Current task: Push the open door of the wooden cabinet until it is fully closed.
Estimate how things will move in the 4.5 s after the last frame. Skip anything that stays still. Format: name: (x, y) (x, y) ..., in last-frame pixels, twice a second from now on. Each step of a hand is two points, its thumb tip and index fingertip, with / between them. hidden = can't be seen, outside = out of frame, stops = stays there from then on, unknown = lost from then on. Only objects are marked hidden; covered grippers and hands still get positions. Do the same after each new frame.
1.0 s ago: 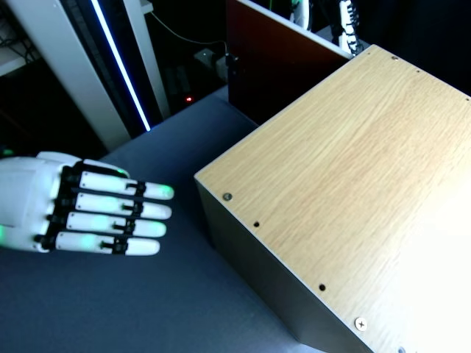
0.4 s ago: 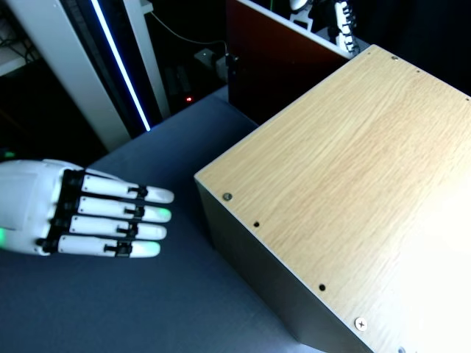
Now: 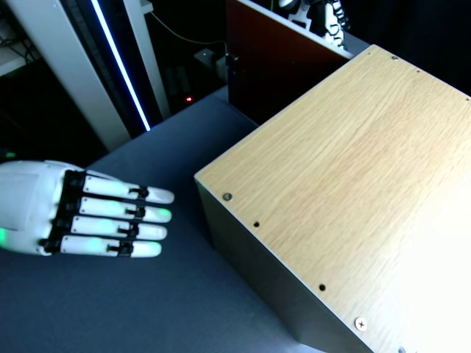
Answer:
red-brown cabinet door: (282, 77) (281, 78) (276, 82) (265, 91) (258, 101) (255, 116) (260, 136) hidden hidden hidden
right robot hand: (284, 5)/(336, 53) (278, 11)/(327, 54) (276, 20)/(319, 61) (265, 30)/(307, 67) (257, 45)/(297, 76) (255, 58)/(297, 87) (252, 62)/(294, 92) (255, 66)/(298, 94) (249, 46)/(281, 101) (285, 15)/(339, 70)

